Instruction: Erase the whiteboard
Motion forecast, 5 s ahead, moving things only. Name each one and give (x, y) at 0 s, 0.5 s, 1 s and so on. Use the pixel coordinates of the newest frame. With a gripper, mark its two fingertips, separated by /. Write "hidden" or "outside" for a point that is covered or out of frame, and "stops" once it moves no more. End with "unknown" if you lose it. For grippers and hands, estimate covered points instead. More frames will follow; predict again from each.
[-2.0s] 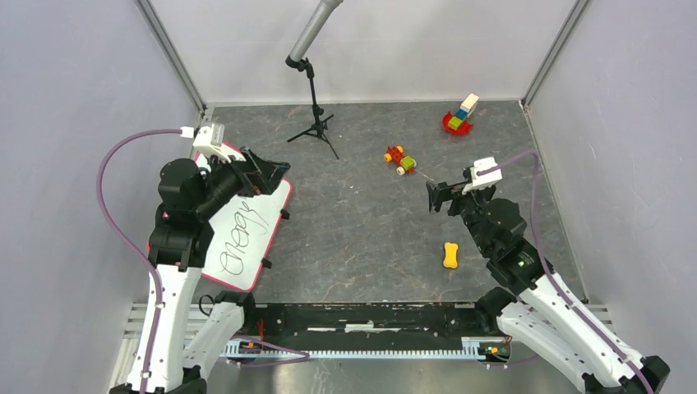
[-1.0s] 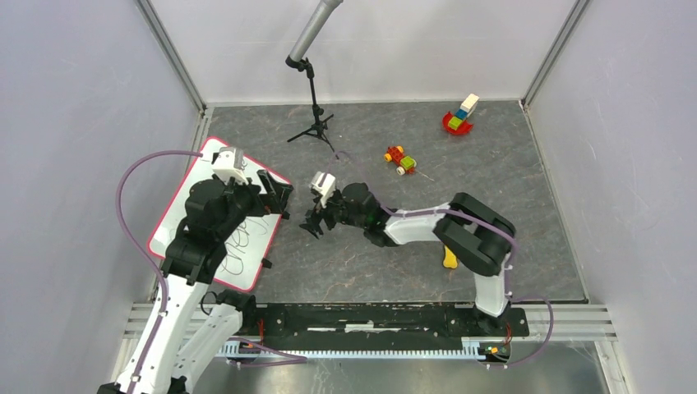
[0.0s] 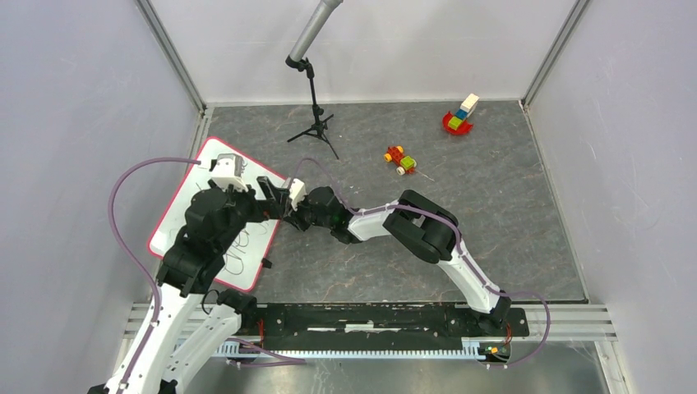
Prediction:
red-framed whiteboard: (225, 216) (243, 217) (288, 218) (297, 211) stops
yellow bone-shaped eraser: hidden (451, 256) (451, 256) (451, 256) (451, 256) (451, 256) (451, 256) (416, 233) (324, 207) (279, 191) (271, 184)
robot's left gripper: (255, 189)/(286, 188) (253, 188)/(284, 187) (260, 183)/(292, 182) (259, 173)/(291, 170) (259, 158)/(292, 156) (256, 169)/(289, 168) (257, 169)/(289, 168) (252, 172)/(286, 169) (240, 178)/(264, 168) (246, 186)/(260, 180) (252, 187)/(259, 184)
robot's right gripper: (284, 217)/(287, 212) (304, 221)/(306, 219) (348, 215)/(350, 212) (362, 222)/(378, 208) (408, 217)/(433, 212) (441, 242)/(462, 244) (447, 253)/(459, 255) (415, 238)/(423, 236) (321, 211)/(326, 205) (279, 195)/(285, 188) (271, 187)/(277, 182)

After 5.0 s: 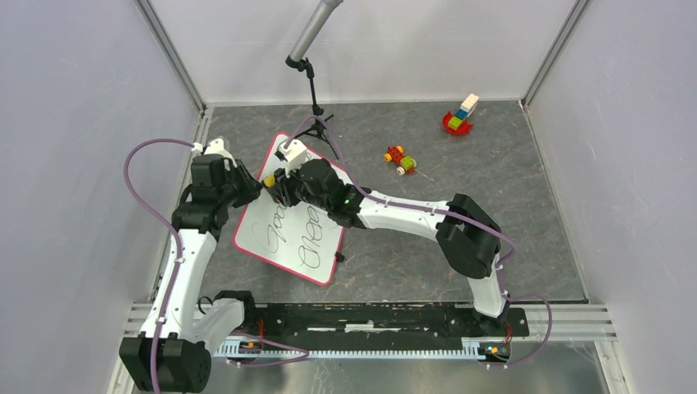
yellow bone-shaped eraser: (270, 183) (284, 173) (265, 179) (283, 176) (266, 177) (295, 185) (283, 197) (284, 207) (268, 221) (294, 216) (271, 232)
robot's right gripper: (271, 187)/(278, 182) (285, 178)/(291, 174) (265, 184)/(272, 180) (288, 180)/(295, 177) (266, 182)/(272, 177) (300, 190)/(307, 186) (283, 202)/(289, 197) (309, 206)/(315, 202) (270, 224)/(275, 218) (297, 220)/(303, 215) (270, 239)/(275, 232)

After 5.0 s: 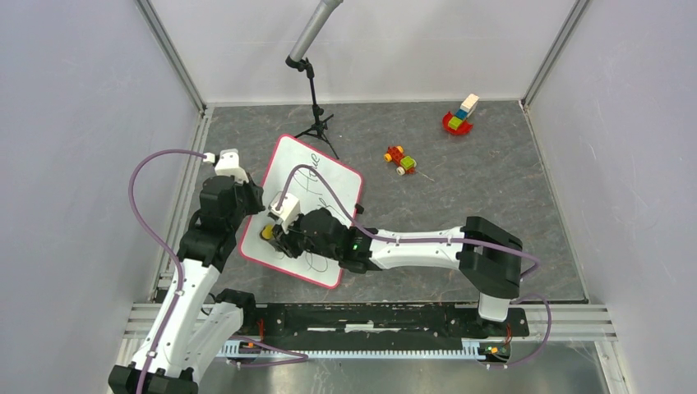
yellow bone-shaped eraser: (268, 234) (270, 232) (275, 228) (268, 224) (267, 228) (292, 235) (265, 230) (264, 238) (290, 258) (288, 248) (277, 232)
robot's right gripper: (270, 240)/(275, 233) (271, 235)/(276, 228) (279, 231)/(284, 225) (267, 229)/(272, 221) (268, 237)/(272, 230) (297, 238)/(302, 231) (269, 236)/(274, 228) (265, 241)/(270, 233) (291, 263)/(295, 255) (294, 257)/(299, 249) (272, 231)/(277, 224)

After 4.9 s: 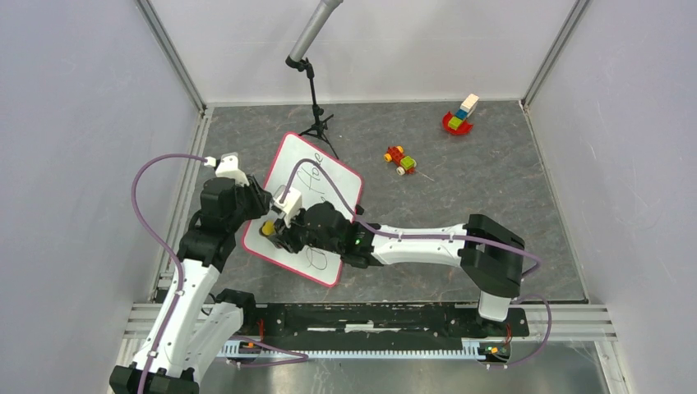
yellow bone-shaped eraser: (268, 230) (303, 238) (311, 244) (300, 248) (322, 265) (292, 258) (316, 268) (314, 258) (325, 233) (322, 222) (298, 207)
robot's right gripper: (272, 233)/(276, 226) (304, 245)/(309, 239) (326, 255)/(332, 249) (294, 251)/(299, 244) (329, 272)/(333, 265) (294, 263)/(298, 255) (313, 274)/(316, 266) (313, 260)/(317, 253) (308, 230)/(313, 224) (320, 226)/(325, 221) (304, 212)/(309, 207)

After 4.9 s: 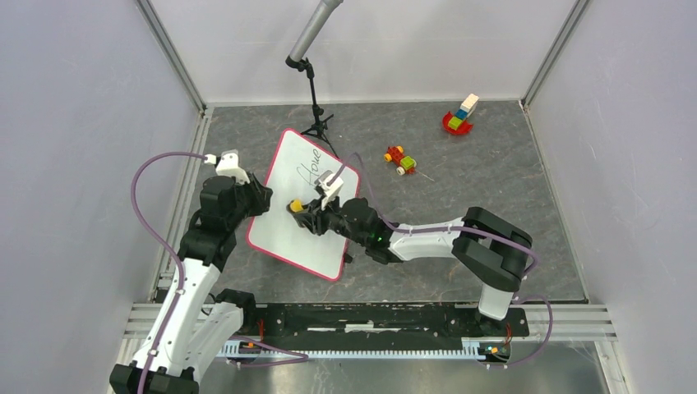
yellow bone-shaped eraser: (296, 208) (309, 201) (319, 194) (321, 190) (315, 192) (317, 200) (316, 200) (293, 179) (304, 175) (291, 172) (297, 164)
robot's left gripper: (265, 191)/(271, 190) (265, 191)/(271, 190) (265, 192)/(271, 191) (267, 192)/(272, 191) (268, 198)/(273, 197) (264, 198)/(289, 192) (266, 176)/(280, 170) (270, 173)/(273, 172) stops
robot's right gripper: (297, 211)/(303, 206) (332, 215)/(338, 211) (302, 190)/(308, 186) (327, 197)/(333, 193) (303, 192)/(309, 188) (325, 213)/(330, 210) (313, 207)/(318, 204) (288, 180)/(294, 177) (315, 183)/(321, 181) (306, 179)/(312, 177) (287, 164)/(293, 162)

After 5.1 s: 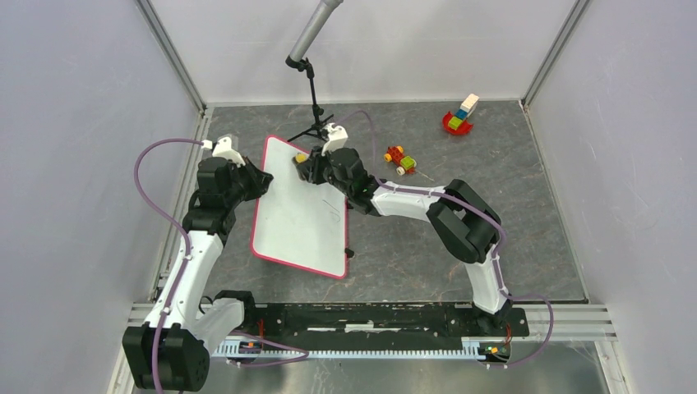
yellow bone-shaped eraser: (301, 161) (308, 162) (286, 156) (315, 159) (296, 148) (305, 159) (332, 196) (334, 205) (336, 210) (332, 219) (351, 229)
robot's right gripper: (299, 166)/(305, 164) (310, 168)/(317, 166) (280, 158)/(286, 155) (319, 165)/(325, 163) (300, 154)/(306, 152) (310, 163)/(315, 161) (324, 200)/(330, 197) (328, 208)/(333, 205) (339, 213)/(344, 212) (323, 216)/(328, 214) (348, 232)/(353, 229)

